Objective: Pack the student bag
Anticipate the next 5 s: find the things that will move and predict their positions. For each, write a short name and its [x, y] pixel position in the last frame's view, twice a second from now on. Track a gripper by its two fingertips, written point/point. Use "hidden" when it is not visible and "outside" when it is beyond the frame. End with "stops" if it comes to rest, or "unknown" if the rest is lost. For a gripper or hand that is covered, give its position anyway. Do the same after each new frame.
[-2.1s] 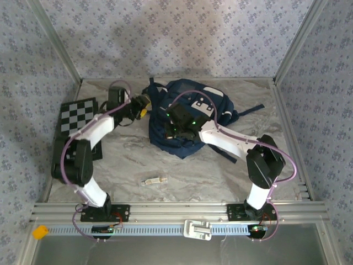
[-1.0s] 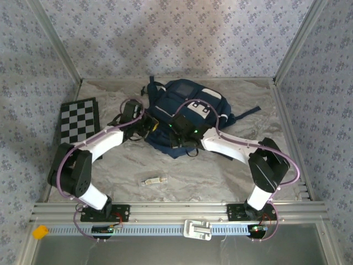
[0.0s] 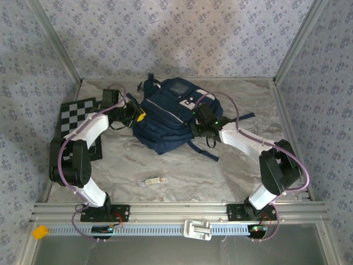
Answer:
navy blue backpack: [174, 114] [173, 113] [174, 114] [174, 114] [172, 115] [171, 117] [169, 117] [168, 117] stops
robot's left gripper: [143, 114]/[143, 114] [143, 113]/[143, 113] [134, 114]/[137, 108] [149, 130]/[156, 123] [149, 129]/[156, 122] [132, 121]/[147, 112] [147, 140]/[166, 133] [151, 140]/[169, 132] [149, 137]/[166, 127] [147, 136]/[161, 129] [152, 135]/[170, 127]
robot's right gripper: [199, 128]/[199, 128] [204, 122]/[204, 122] [199, 121]/[207, 121] [185, 112]/[195, 112] [188, 116]/[190, 117] [178, 118]/[178, 118] [175, 118]/[175, 118] stops

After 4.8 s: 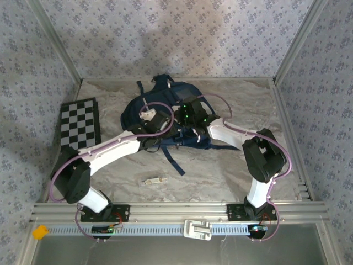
navy blue backpack: [167, 116] [167, 116] [167, 116] [167, 116] [168, 116] [168, 115] [171, 113] [173, 113] [173, 114] [176, 115] [178, 117]
robot's left gripper: [152, 134]/[170, 126] [149, 133]/[167, 124] [145, 131]/[156, 125] [149, 129]/[157, 125] [156, 126]/[159, 124] [155, 124]/[155, 124] [159, 132]/[159, 132] [178, 133]/[178, 133] [176, 135]/[176, 135] [168, 133]/[168, 133] [190, 134]/[190, 134]
robot's right gripper: [173, 117]/[173, 117] [172, 115]/[172, 115] [170, 115]/[171, 115] [171, 115]/[171, 116] [171, 115]/[171, 115] [172, 114]/[172, 115] [179, 114]/[179, 114] [188, 110]/[194, 115] [181, 123]/[182, 124] [197, 118]/[197, 118] [202, 113]/[208, 119]

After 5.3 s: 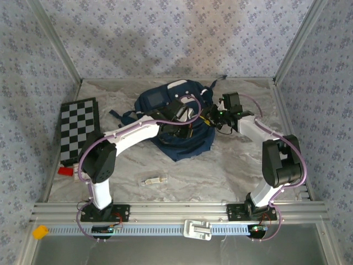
glue pen in clear package: [154, 181] [154, 181] [154, 181] [154, 181] [154, 181] [154, 181] [154, 181] [154, 179] [154, 179] [163, 168] [191, 146]
robot's left gripper: [189, 134]/[189, 134] [172, 138]/[172, 138] [157, 130]/[157, 130] [151, 132]/[160, 134] [138, 146]/[151, 144] [126, 154]/[140, 149] [118, 156]/[134, 150] [117, 157]/[132, 150] [116, 158]/[132, 150] [117, 155]/[134, 148] [141, 128]/[158, 129]
robot's right gripper: [200, 115]/[203, 119] [205, 114]/[205, 115] [207, 111]/[207, 111] [202, 113]/[211, 118] [174, 153]/[189, 147] [160, 188]/[167, 172] [156, 185]/[159, 171] [155, 185]/[158, 173] [155, 184]/[156, 176] [163, 175]/[165, 168] [190, 149]/[196, 145]

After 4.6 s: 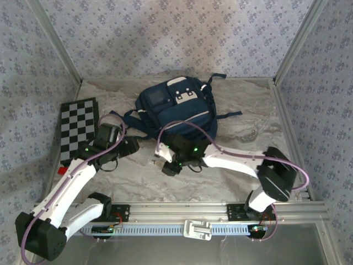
navy blue backpack: [178, 115] [178, 115] [178, 115] [178, 115] [178, 115] [178, 115] [179, 116] [185, 124] stops
glue pen in clear package: [165, 164] [198, 141] [218, 142] [218, 142] [218, 142] [217, 141] [210, 133] [207, 128] [201, 128] hidden hidden
robot's left gripper: [118, 151]/[135, 145] [148, 125]/[165, 129] [175, 125]/[186, 136] [174, 112]/[183, 120] [178, 122]/[189, 134] [179, 119]/[182, 122] [186, 112]/[186, 112] [193, 113]/[193, 113] [193, 113]/[194, 113] [193, 113]/[194, 113] [188, 123]/[196, 122]
robot's right gripper: [165, 170]/[168, 163] [197, 146]/[203, 143] [215, 145]/[223, 144] [216, 146]/[223, 145] [215, 143]/[222, 142] [214, 144]/[221, 143] [209, 139]/[217, 139] [201, 125]/[211, 128] [199, 128]/[206, 132] [189, 123]/[194, 126] [205, 129]/[212, 132]

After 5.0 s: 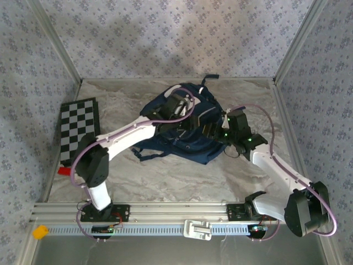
navy blue backpack: [185, 124] [185, 124] [188, 119] stops
robot's left gripper: [188, 123]/[196, 122] [158, 128]/[167, 121] [176, 130]/[183, 125] [180, 126]/[186, 122] [159, 125]/[165, 119] [157, 129]/[164, 123] [156, 130]/[162, 125] [155, 131]/[162, 125] [153, 126]/[160, 120] [150, 120]/[157, 113] [175, 133]/[180, 127]
robot's right gripper: [205, 130]/[213, 133] [194, 147]/[203, 148] [202, 135]/[211, 136] [195, 144]/[206, 145] [178, 134]/[187, 138] [181, 133]/[189, 138] [187, 136]/[189, 138] [189, 136]/[189, 136] [194, 140]/[194, 140] [190, 142]/[190, 142] [189, 143]/[189, 143]

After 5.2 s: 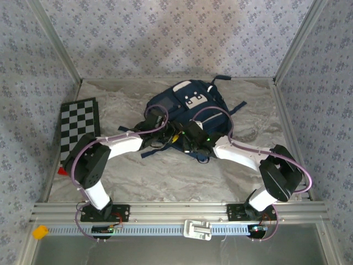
navy blue backpack: [190, 118] [188, 119] [182, 116] [181, 113] [180, 112] [180, 112] [180, 112] [179, 112] [177, 113] stops
robot's left gripper: [179, 135]/[183, 130] [178, 131]/[178, 131] [160, 118]/[160, 118] [158, 114]/[158, 114] [158, 115]/[158, 115] [157, 115]/[158, 115] [158, 114]/[158, 114] [157, 114]/[157, 114] [154, 108]/[155, 107] [152, 126]/[159, 114] [164, 124]/[165, 121]
robot's right gripper: [189, 144]/[189, 144] [196, 141]/[197, 141] [208, 141]/[208, 141] [191, 142]/[192, 142] [184, 135]/[192, 134] [182, 132]/[190, 130] [181, 128]/[187, 126] [186, 127]/[186, 127] [191, 128]/[191, 128] [176, 134]/[176, 134] [177, 133]/[177, 133]

